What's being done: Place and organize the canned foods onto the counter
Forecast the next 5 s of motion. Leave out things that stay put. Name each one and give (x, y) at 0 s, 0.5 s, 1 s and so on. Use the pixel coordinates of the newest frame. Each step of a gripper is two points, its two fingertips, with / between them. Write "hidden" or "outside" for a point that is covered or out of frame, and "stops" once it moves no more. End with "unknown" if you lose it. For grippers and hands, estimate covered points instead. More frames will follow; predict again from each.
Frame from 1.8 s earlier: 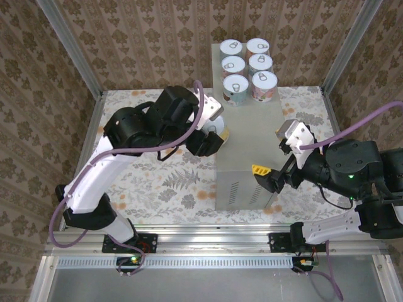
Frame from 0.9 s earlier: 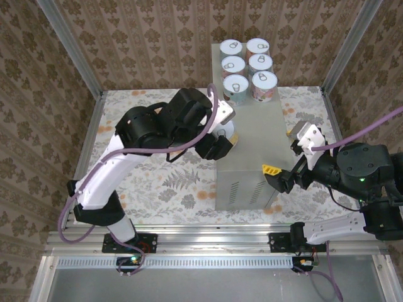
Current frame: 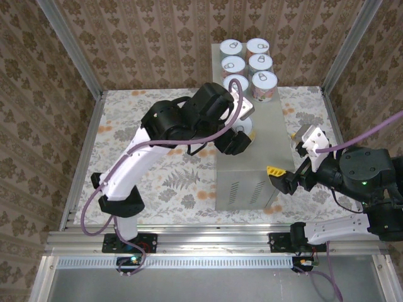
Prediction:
yellow-labeled can: (241, 132) (242, 132) (242, 132) (242, 132) (242, 132) (242, 132) (242, 132) (242, 132) (243, 132) (246, 128) (264, 114)
robot's left gripper: (230, 126)/(245, 141) (233, 126)/(247, 141) (232, 123)/(250, 142) (232, 119)/(251, 140) (207, 118)/(228, 142) (182, 127)/(204, 150) (176, 132)/(199, 154) (176, 133)/(198, 155) (176, 132)/(198, 153) (177, 131)/(199, 151) (185, 131)/(206, 150)
robot's right gripper: (267, 166)/(290, 138) (270, 167)/(293, 140) (270, 168)/(293, 140) (269, 168)/(292, 140) (264, 169)/(287, 141) (253, 165)/(279, 140) (245, 159)/(273, 138) (239, 151)/(267, 137) (234, 142)/(260, 130) (234, 135)/(255, 126) (253, 119)/(274, 114)

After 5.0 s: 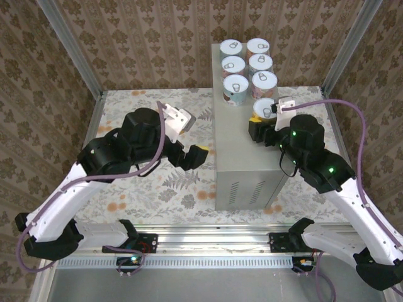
yellow-labeled can: (264, 114) (264, 111) (266, 111) (267, 107) stops
robot's left gripper: (185, 131)/(206, 150) (186, 129)/(206, 146) (187, 129)/(208, 146) (189, 129)/(209, 146) (195, 126)/(214, 143) (196, 125)/(215, 142) (198, 123)/(218, 140) (187, 112)/(212, 127) (143, 117)/(171, 121) (118, 147)/(144, 146) (106, 166)/(130, 163)
robot's right gripper: (253, 119)/(274, 114) (252, 116)/(275, 110) (255, 118)/(276, 112) (255, 113)/(276, 107) (255, 111)/(277, 106) (253, 113)/(280, 106) (265, 127)/(293, 120) (292, 139)/(323, 138) (311, 132)/(343, 139) (298, 134)/(323, 143) (290, 136)/(312, 144)

